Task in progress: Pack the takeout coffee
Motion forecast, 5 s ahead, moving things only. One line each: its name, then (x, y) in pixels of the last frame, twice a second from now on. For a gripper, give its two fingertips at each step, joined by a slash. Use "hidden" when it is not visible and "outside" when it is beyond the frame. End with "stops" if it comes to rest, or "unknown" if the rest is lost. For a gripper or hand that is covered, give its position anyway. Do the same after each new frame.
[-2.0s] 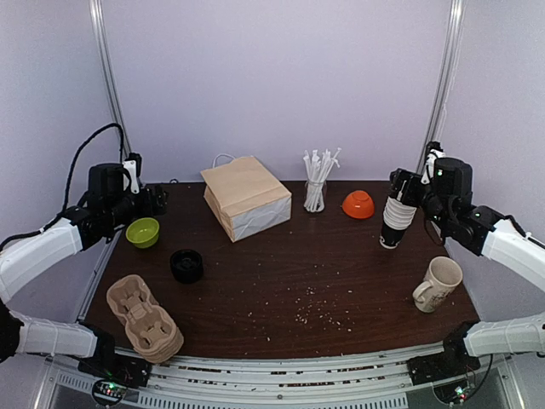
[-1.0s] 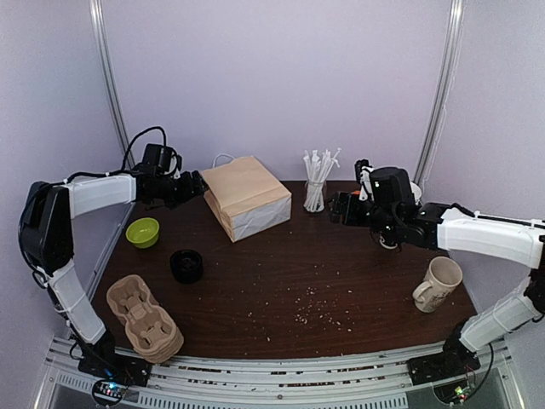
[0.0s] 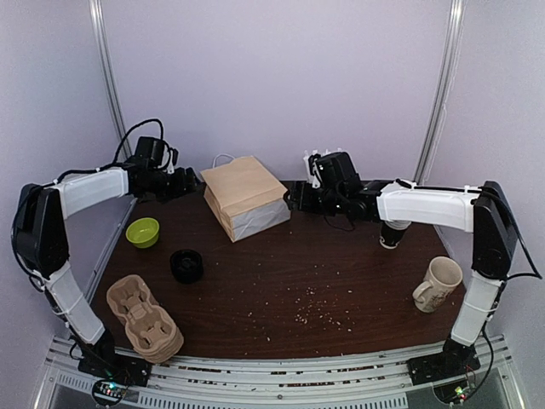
black paper coffee cup: hidden (401, 202) (401, 202) (401, 202) (402, 202) (406, 202) (408, 197) (414, 180) (383, 158) (314, 243) (301, 267)
robot's left gripper: (181, 193)/(201, 186) (168, 202)/(190, 197) (169, 206)/(190, 202) (169, 205)/(190, 201) (169, 205)/(190, 201) (170, 205)/(190, 201) (170, 205)/(190, 201) (170, 205)/(190, 201) (170, 206)/(190, 202) (159, 186)/(184, 183) (159, 190)/(185, 187)
robot's right gripper: (286, 196)/(310, 201) (353, 149)/(376, 153) (381, 173)/(401, 173) (389, 183)/(404, 183) (392, 190)/(401, 190) (396, 191)/(397, 191) (399, 185)/(400, 185) (406, 166)/(406, 166) (383, 138)/(383, 138) (297, 234)/(297, 233) (286, 265)/(287, 265)

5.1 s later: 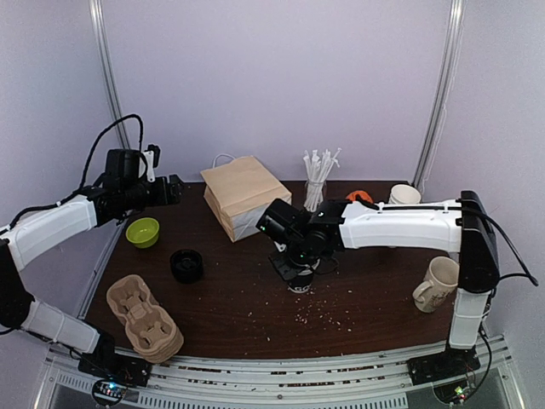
robot's left gripper: (159, 190)/(186, 187) (163, 195)/(189, 193) (152, 229)/(174, 222) (163, 237)/(175, 232) (171, 251)/(181, 249) (168, 258)/(179, 255) (168, 258)/(178, 255) (179, 243)/(193, 242) (187, 255)/(203, 258) (191, 260)/(205, 263) (195, 261)/(199, 262)
robot's right gripper: (286, 265)/(286, 265) (277, 272)/(297, 260) (303, 222)/(335, 220) (305, 226)/(334, 225) (305, 226)/(333, 225) (306, 228)/(334, 227) stops

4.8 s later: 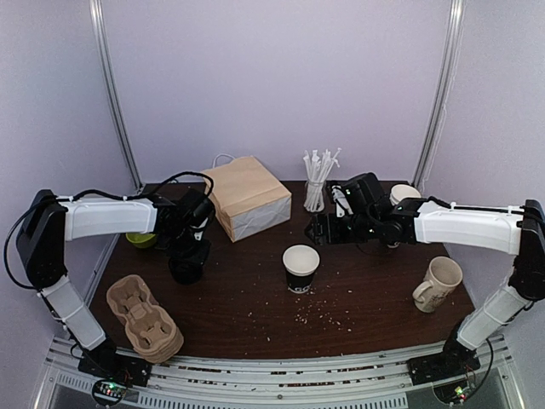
black plastic cup lid: (185, 262) (184, 257) (202, 251) (233, 244) (264, 237) (278, 234) stops
robot's left gripper: (194, 260)/(201, 262) (195, 256)/(199, 258) (199, 225)/(204, 226) (235, 159)/(238, 158) (229, 196)/(243, 194) (242, 233)/(257, 231) (258, 235)/(271, 232) (263, 236)/(275, 233) (263, 234)/(273, 232) (262, 239)/(277, 239) (260, 238)/(277, 238)
robot's right gripper: (306, 232)/(334, 230) (307, 231)/(334, 230) (307, 228)/(335, 227) (317, 178)/(339, 178) (318, 200)/(341, 199) (317, 221)/(344, 221) (318, 218)/(345, 218) (321, 217)/(347, 217) (323, 215)/(350, 215) (325, 212)/(352, 212) (326, 211)/(352, 211)

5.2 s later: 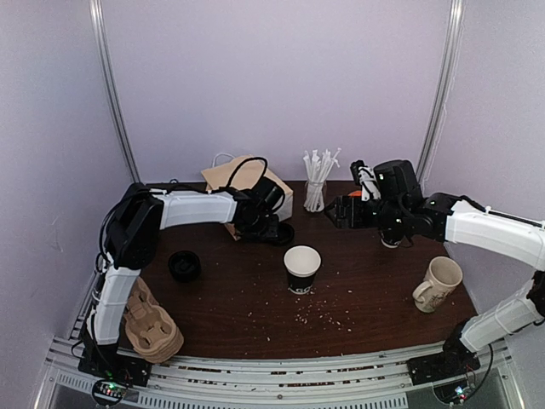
black plastic cup lid: (279, 233) (277, 233) (273, 234) (273, 234) (273, 234) (273, 233) (274, 244) (273, 236) (271, 225) (270, 218) (271, 218)
robot's left gripper: (258, 235)/(275, 234) (246, 233)/(265, 233) (251, 233)/(272, 234) (255, 232)/(274, 232) (252, 235)/(266, 234) (258, 235)/(262, 235) (261, 245)/(262, 245) (253, 227)/(253, 227) (252, 219)/(253, 219) stops
robot's right gripper: (326, 211)/(352, 211) (326, 211)/(353, 211) (326, 211)/(353, 211) (326, 212)/(353, 212) (326, 212)/(353, 212) (327, 213)/(353, 213) (329, 213)/(355, 212) (325, 205)/(349, 206) (294, 210)/(312, 221) (280, 213)/(295, 230) (276, 214)/(285, 226)

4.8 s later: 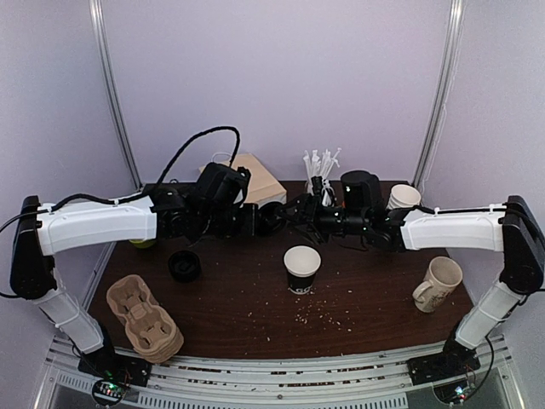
black plastic cup lid: (271, 218) (271, 219) (273, 221) (288, 204) (310, 216) (315, 244) (313, 244) (312, 244) (311, 238) (294, 214) (276, 204)
robot's left gripper: (255, 220)/(256, 220) (255, 219)/(256, 219) (244, 215)/(263, 216) (228, 201)/(261, 199) (257, 194)/(276, 182) (278, 221)/(287, 209) (290, 246)/(297, 234) (300, 250)/(303, 243) (303, 244)/(304, 240) (283, 208)/(284, 205) (266, 208)/(267, 206)
robot's right gripper: (275, 212)/(287, 227) (275, 214)/(281, 222) (277, 217)/(281, 222) (295, 197)/(302, 199) (316, 221)/(324, 211) (313, 257)/(316, 248) (312, 256)/(314, 247) (310, 257)/(312, 249) (306, 267)/(311, 249) (282, 268)/(301, 226) (321, 184)/(352, 171)

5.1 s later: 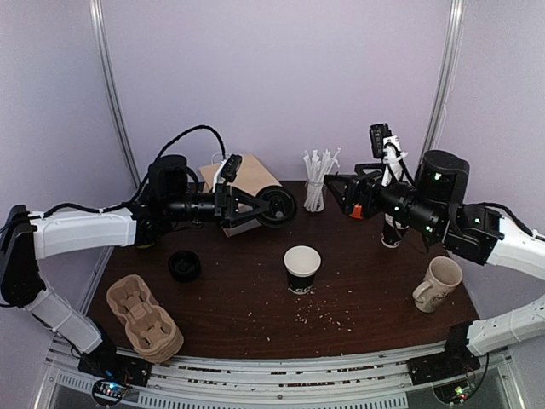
black plastic cup lid: (276, 206) (283, 218) (289, 223) (292, 226) (296, 231) (301, 240) (303, 250) stops
robot's left gripper: (266, 210)/(267, 207) (274, 221)/(274, 220) (280, 225)/(280, 223) (284, 229)/(284, 227) (284, 232)/(284, 228) (278, 243)/(284, 236) (265, 257)/(280, 250) (263, 262)/(280, 256) (268, 260)/(285, 253) stops
robot's right gripper: (324, 180)/(353, 170) (309, 196)/(320, 202) (297, 212)/(305, 220) (299, 217)/(302, 221) (302, 221)/(303, 224) (305, 230)/(307, 233) (312, 242)/(314, 244) stops

